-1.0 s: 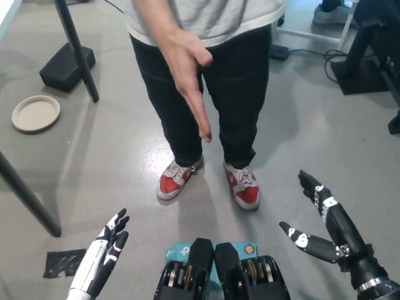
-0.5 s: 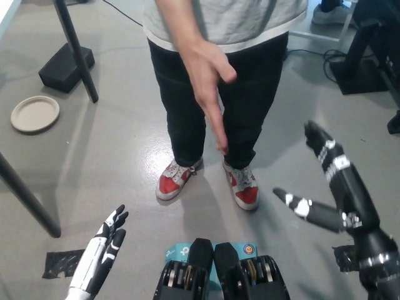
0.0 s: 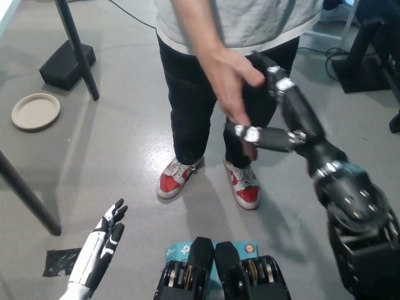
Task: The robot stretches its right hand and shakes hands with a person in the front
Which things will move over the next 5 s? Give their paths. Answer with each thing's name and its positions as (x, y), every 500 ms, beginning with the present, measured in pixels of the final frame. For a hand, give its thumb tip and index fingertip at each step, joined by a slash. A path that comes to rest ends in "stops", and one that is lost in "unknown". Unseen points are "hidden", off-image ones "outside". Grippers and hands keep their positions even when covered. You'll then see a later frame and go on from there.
left robot hand: (121, 224)/(122, 199) (119, 222)/(120, 197) (119, 217)/(120, 193) (119, 216)/(120, 192) (119, 214)/(120, 189) (119, 212)/(120, 187) (120, 204)/(122, 179) (121, 205)/(122, 181) (120, 204)/(121, 181) (120, 204)/(121, 179) (122, 197)/(123, 171)
right robot hand: (226, 126)/(254, 52) (204, 117)/(255, 80) (214, 87)/(245, 76) (229, 52)/(265, 39) (233, 63)/(268, 49) (221, 96)/(249, 81) (210, 94)/(248, 64) (226, 44)/(270, 16) (220, 59)/(254, 8) (219, 102)/(251, 72) (221, 106)/(260, 72)
human hand: (261, 82)/(254, 158) (293, 88)/(265, 130) (276, 88)/(258, 133) (305, 61)/(279, 104) (308, 67)/(283, 112) (280, 91)/(261, 130) (277, 70)/(269, 115) (322, 36)/(301, 82) (309, 41)/(296, 88) (281, 76)/(274, 120) (285, 74)/(272, 120)

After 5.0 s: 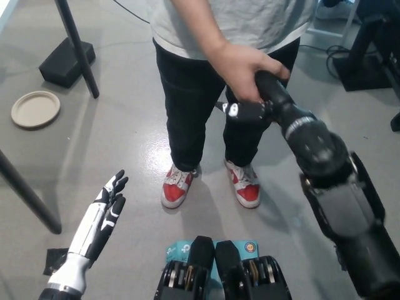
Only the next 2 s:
right robot hand: (216, 104)/(255, 71) (292, 144)/(327, 81) (310, 203)/(342, 149) (294, 230)/(322, 173) (293, 233)/(320, 176)
human hand: (288, 76)/(275, 119) (236, 57)/(235, 135) (171, 71)/(167, 115) (141, 51)/(134, 69) outside

